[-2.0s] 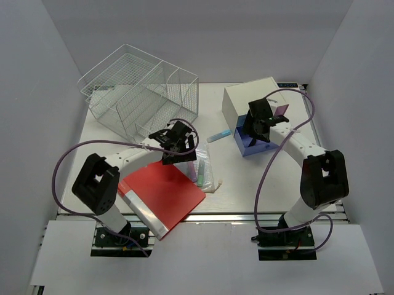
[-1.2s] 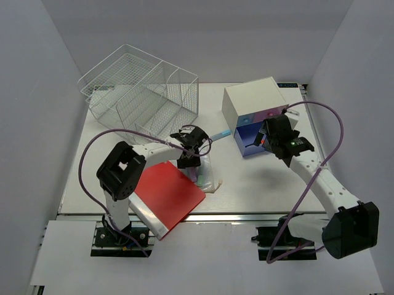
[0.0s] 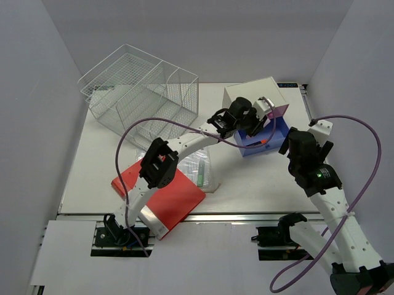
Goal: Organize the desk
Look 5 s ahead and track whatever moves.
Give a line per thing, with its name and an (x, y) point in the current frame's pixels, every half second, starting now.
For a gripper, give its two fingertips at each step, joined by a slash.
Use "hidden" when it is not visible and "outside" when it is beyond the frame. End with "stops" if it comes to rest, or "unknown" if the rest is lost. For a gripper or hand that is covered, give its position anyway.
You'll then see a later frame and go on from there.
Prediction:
green highlighter: (201, 173) (201, 173) (201, 173) (204, 172) (208, 172) (246, 148) (260, 137) stops
light blue highlighter: (219, 136) (219, 136) (219, 136) (219, 136) (219, 136) (219, 136) (219, 136) (219, 136) (216, 136) (226, 131) (259, 124)
robot's left gripper: (259, 124)/(263, 129) (246, 125)/(259, 138) (171, 156)/(192, 155) (152, 177)/(172, 171) (152, 169)/(173, 164) (174, 148)/(194, 151) (208, 123)/(219, 136) (212, 131)/(219, 143) (211, 137)/(213, 140) (215, 132)/(218, 136) (251, 123)/(253, 128)
robot's right gripper: (291, 144)/(313, 153) (275, 145)/(296, 149) (219, 166)/(237, 163) (194, 172)/(211, 169) (204, 168)/(208, 167) (256, 131)/(260, 133) (261, 125)/(272, 133) (279, 119)/(292, 129) (281, 125)/(295, 135) (286, 130)/(301, 140) (289, 138)/(304, 150)

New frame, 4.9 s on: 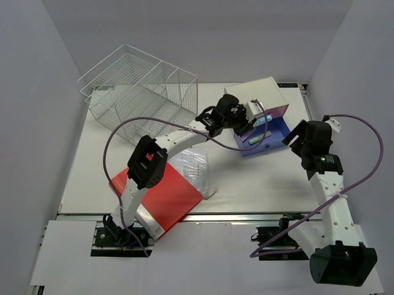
wide blue drawer: (263, 136) (263, 136) (263, 136) (263, 136) (262, 136) (259, 127) (254, 117) stops
light blue highlighter: (260, 122) (254, 139) (254, 142) (254, 142) (253, 142) (251, 133) hidden hidden hidden hidden hidden
robot's left gripper: (250, 122)/(253, 127) (248, 118)/(258, 131) (236, 91)/(254, 96) (222, 98)/(240, 96) (224, 104)/(240, 101) (223, 105)/(239, 102) (223, 104)/(238, 103) (214, 104)/(232, 103) (157, 145)/(177, 136) (132, 210)/(146, 192) (134, 217)/(146, 199)
robot's right gripper: (289, 138)/(304, 149) (287, 140)/(303, 151) (278, 147)/(293, 156) (275, 145)/(289, 153) (261, 150)/(271, 154) (253, 139)/(259, 142) (248, 127)/(255, 131) (251, 119)/(264, 125) (209, 156)/(225, 150) (179, 177)/(193, 167) (175, 176)/(189, 167)

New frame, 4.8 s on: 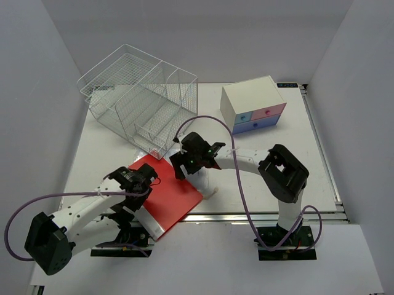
white wire organizer: (141, 98) (141, 98) (144, 98) (147, 97) (148, 97) (148, 97) (148, 97) (150, 96) (154, 93) (158, 91) (158, 91)
red folder: (156, 195) (156, 195) (159, 190) (162, 186) (164, 188) (167, 190) (168, 188) (170, 182) (174, 170) (175, 162) (171, 151)
robot's left gripper: (132, 216)/(145, 199) (134, 217)/(145, 199) (136, 210)/(148, 196) (141, 204)/(153, 190) (143, 211)/(155, 195) (145, 211)/(151, 202) (147, 207)/(151, 201) (146, 196)/(151, 192) (166, 158)/(169, 156) (167, 160)/(175, 157) (164, 166)/(167, 166)
robot's right gripper: (176, 177)/(190, 168) (173, 174)/(186, 166) (172, 167)/(186, 160) (177, 170)/(185, 166) (183, 173)/(188, 171) (184, 174)/(188, 172) (186, 173)/(190, 172) (188, 174)/(191, 172) (189, 183)/(192, 182) (189, 186)/(192, 185) (188, 183)/(191, 182)

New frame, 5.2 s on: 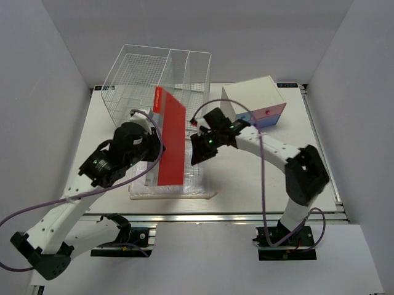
red folder: (168, 137) (180, 56) (176, 45) (171, 35) (172, 43) (172, 54) (174, 75) (176, 71) (179, 65) (180, 64) (176, 62)
robot's left gripper: (161, 147)/(164, 147) (165, 84)/(170, 85) (155, 55)/(159, 56) (162, 55)/(166, 56) (165, 65)/(169, 65) (168, 70)/(181, 72) (170, 73)/(174, 73) (176, 68)/(179, 68) (179, 68)/(182, 69) (176, 73)/(179, 74) (178, 79)/(181, 79)
robot's right gripper: (192, 163)/(196, 162) (213, 132)/(224, 130) (218, 130)/(229, 129) (218, 130)/(229, 130) (219, 130)/(230, 130) (220, 132)/(231, 132) (220, 134)/(230, 134) (219, 132)/(226, 132) (208, 102)/(221, 100) (175, 57)/(192, 57) (175, 64)/(176, 64)

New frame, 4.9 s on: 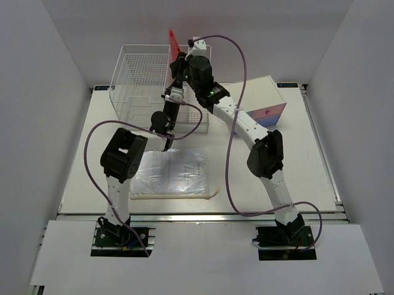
white wire organizer: (161, 88) (156, 88) (155, 90) (154, 90) (151, 95) stops
red folder: (176, 63) (174, 55) (175, 56) (177, 72) (171, 87) (166, 85) (169, 86) stops
clear zip pouch: (170, 173) (170, 173) (170, 173) (170, 173) (170, 173) (170, 173) (170, 173) (170, 173) (169, 172) (170, 171) (179, 170)
robot's left gripper: (178, 78)/(181, 79) (171, 81)/(190, 86) (144, 85)/(168, 87) (117, 95)/(138, 87) (118, 107)/(138, 97) (118, 118)/(135, 104) (136, 163)/(154, 152) (141, 180)/(157, 170) (141, 177)/(158, 168) (141, 175)/(158, 166) (154, 150)/(172, 150)
robot's right gripper: (173, 64)/(177, 64) (178, 59)/(178, 59) (181, 49)/(181, 49) (181, 71)/(181, 71) (162, 86)/(179, 85) (156, 90)/(176, 84) (198, 158)/(215, 155) (201, 163)/(217, 164) (195, 167)/(203, 169) (196, 166)/(196, 166) (206, 162)/(206, 162)

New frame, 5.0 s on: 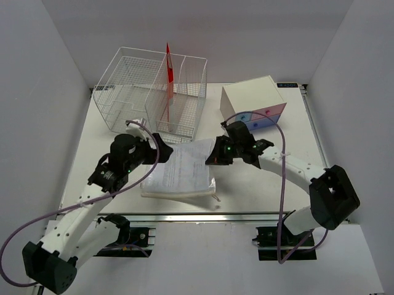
clear zip pouch: (179, 170) (202, 145) (204, 147) (207, 146) (214, 142) (216, 124) (200, 74) (192, 68) (188, 77) (183, 80) (183, 81)
robot's left gripper: (154, 150)/(172, 149) (194, 164)/(207, 181) (200, 164)/(215, 181) (203, 163)/(213, 172) (205, 163)/(205, 163) (196, 144)/(196, 144) (187, 101)/(187, 101) (181, 85)/(181, 85) (184, 90)/(184, 90) (181, 95)/(183, 96) (185, 90)/(185, 90)
robot's right gripper: (206, 162)/(206, 162) (222, 136)/(222, 136) (223, 136)/(223, 136) (222, 139)/(222, 139) (220, 127)/(233, 132) (267, 95)/(288, 102) (290, 105)/(315, 115) (285, 114)/(309, 123) (279, 116)/(302, 125) (275, 118)/(298, 127) (274, 120)/(296, 128)

